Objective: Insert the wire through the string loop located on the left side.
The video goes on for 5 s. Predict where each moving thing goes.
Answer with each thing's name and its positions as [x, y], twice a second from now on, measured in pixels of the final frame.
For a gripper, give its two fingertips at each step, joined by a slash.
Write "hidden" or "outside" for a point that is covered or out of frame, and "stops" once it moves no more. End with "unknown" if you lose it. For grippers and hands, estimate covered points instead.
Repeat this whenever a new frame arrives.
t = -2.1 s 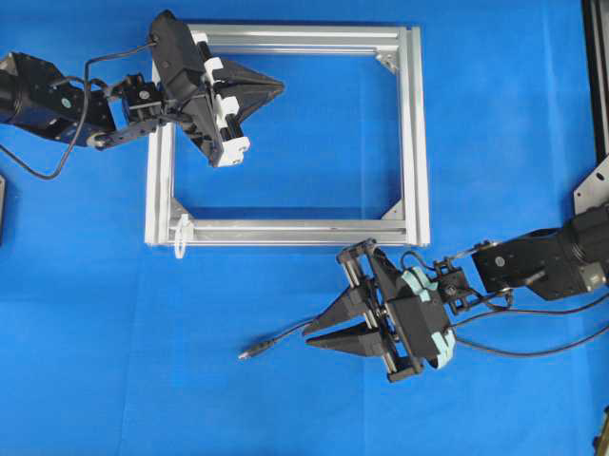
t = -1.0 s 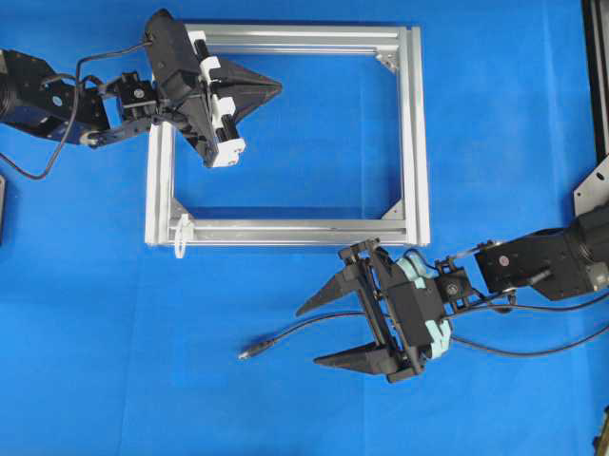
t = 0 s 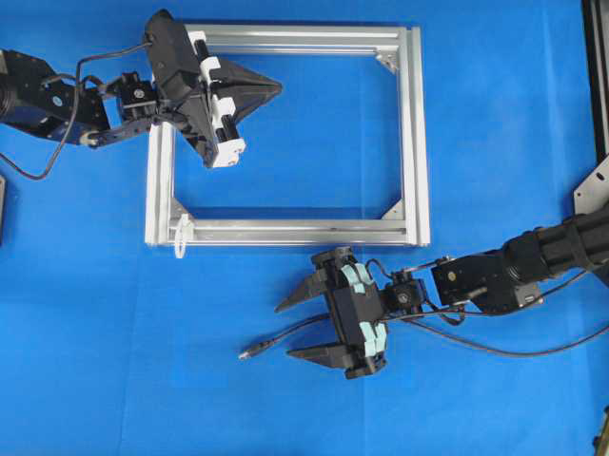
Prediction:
black wire with plug: [426, 331] [426, 333] [423, 334] [422, 332] [422, 332] [422, 332] [421, 327] [417, 302] [416, 268] [407, 268] [395, 278]
robot's right gripper: [291, 362]/[279, 307] [287, 335]/[287, 335] [287, 335]/[287, 334] [285, 335]/[285, 335] [285, 335]/[285, 335] [285, 334]/[285, 334] [285, 334]/[285, 334] [277, 272]/[277, 271] [284, 223]/[284, 222] [268, 221]/[268, 221] [244, 228]/[244, 228]

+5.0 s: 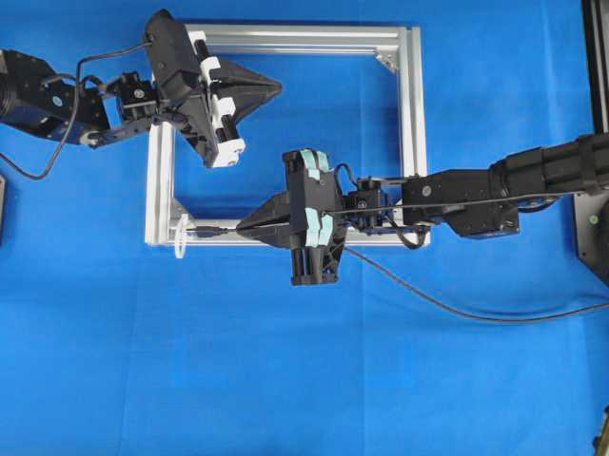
black wire with plug: [395, 278] [395, 279] [395, 279] [395, 279] [395, 280] [390, 282] [379, 286] [369, 290] stops
robot's left gripper: [281, 86]/[282, 90] [281, 86]/[282, 90] [281, 86]/[282, 90] [281, 86]/[282, 90] [281, 86]/[282, 90] [281, 86]/[282, 90] [281, 86]/[282, 90] [281, 86]/[282, 90] [227, 95]/[228, 99] [158, 110]/[159, 114] [156, 138]/[157, 142]
robot's right gripper: [244, 229]/[244, 228] [243, 229]/[243, 228] [243, 230]/[243, 229] [243, 230]/[243, 230] [243, 230]/[243, 230] [241, 233]/[241, 232] [200, 235]/[200, 235] [191, 238]/[191, 238] stops

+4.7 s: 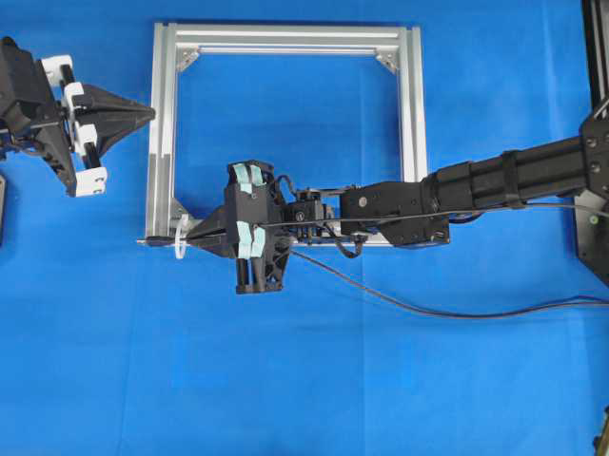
black wire with plug: [369, 290] [369, 290] [369, 290] [369, 290] [369, 290] [369, 290] [369, 290] [369, 290] [369, 292] [366, 293] [353, 294]
robot's left gripper: [151, 111]/[152, 115] [158, 183]/[158, 188] [153, 231]/[152, 236] [158, 208]/[148, 265] [159, 209]/[148, 272] [165, 216]/[157, 276] [165, 217]/[157, 275] [162, 240]/[161, 250] [162, 240]/[161, 250] [162, 240]/[161, 250] [129, 239]/[127, 249]
robot's right gripper: [190, 237]/[190, 237] [190, 238]/[190, 237] [190, 237]/[190, 237] [190, 237]/[190, 237] [190, 238]/[190, 237] [190, 238]/[190, 237] [190, 237]/[190, 237] [190, 238]/[190, 238] [190, 242]/[191, 235] [192, 273]/[195, 206] [194, 273]/[197, 206]

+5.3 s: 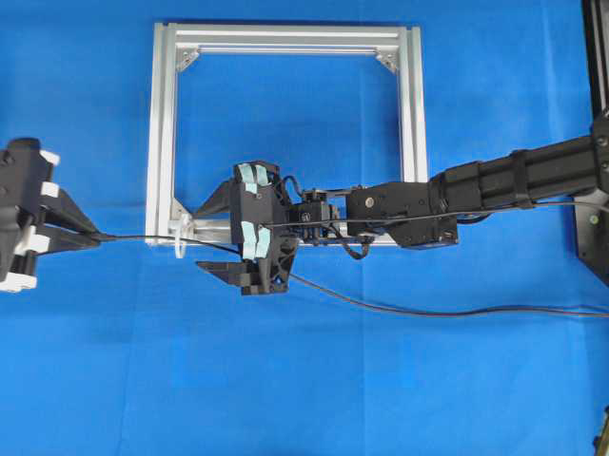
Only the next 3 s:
black wire with plug: [337, 295] [334, 295] [350, 299] stops
robot's left gripper: [99, 236]/[98, 245] [93, 236]/[92, 245] [95, 217]/[90, 266] [95, 215]/[88, 263] [90, 190]/[80, 243] stops
robot's right gripper: [194, 274]/[197, 207] [194, 274]/[197, 207] [194, 274]/[197, 207] [188, 271]/[191, 200] [185, 263]/[188, 186] stops

